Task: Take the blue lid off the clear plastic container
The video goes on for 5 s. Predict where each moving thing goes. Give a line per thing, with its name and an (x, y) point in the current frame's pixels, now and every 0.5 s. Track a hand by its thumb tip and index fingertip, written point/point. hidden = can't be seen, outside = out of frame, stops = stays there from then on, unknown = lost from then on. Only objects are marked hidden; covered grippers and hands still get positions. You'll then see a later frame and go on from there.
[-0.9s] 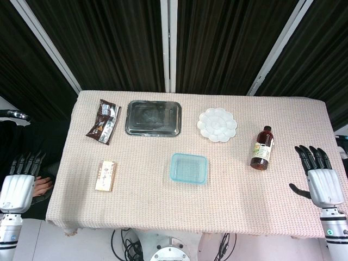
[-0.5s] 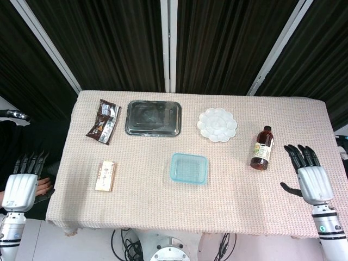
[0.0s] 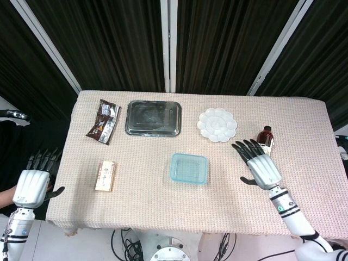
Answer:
left robot hand: (64, 188)/(61, 152) (96, 184)/(103, 147) (131, 183)/(148, 150) (160, 183)/(181, 154) (167, 180)/(185, 150) (169, 181)/(185, 151) (173, 181)/(188, 151) stops
right robot hand: (240, 178)/(232, 144) (204, 176)/(188, 147) (222, 170)/(209, 139) (244, 169)/(236, 134) (243, 176)/(233, 142) (237, 179)/(227, 146) (219, 187)/(207, 156) (202, 187)/(197, 178) (196, 185)/(192, 179) (195, 185)/(192, 178) (196, 183)/(194, 176)
human hand on the right: outside outside outside outside outside outside outside outside outside (51, 129)/(57, 118) (54, 134)/(61, 124)

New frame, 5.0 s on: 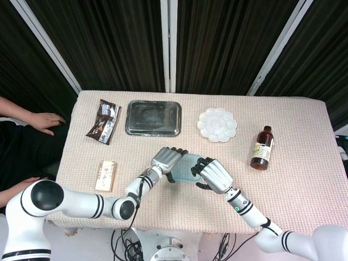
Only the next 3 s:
blue plastic lid: (185, 167) (184, 166) (187, 169) (187, 170) (190, 166) (209, 155) (226, 150)
left robot hand: (175, 182)/(188, 152) (173, 182)/(186, 151) (173, 186)/(188, 154) (174, 187)/(190, 156) (168, 181)/(182, 148) (144, 165)/(154, 131) (112, 151)/(114, 115)
right robot hand: (196, 183)/(194, 176) (195, 183)/(193, 175) (195, 178)/(192, 172) (193, 173)/(191, 171) (196, 171)/(196, 169) (216, 161)/(216, 158) (232, 156)/(232, 151)
human hand on the left: (40, 177)/(48, 178) (39, 178)/(48, 179) (37, 179)/(47, 179) (37, 178)/(46, 179) (35, 167)/(41, 168) (24, 142)/(26, 143) (26, 150)/(28, 150)
human hand on the right: (54, 134)/(61, 124) (59, 134)/(64, 128) (35, 151)/(38, 150) (29, 140)/(29, 144) (35, 135)/(33, 140) (27, 140)/(36, 144) (24, 141)/(39, 141)

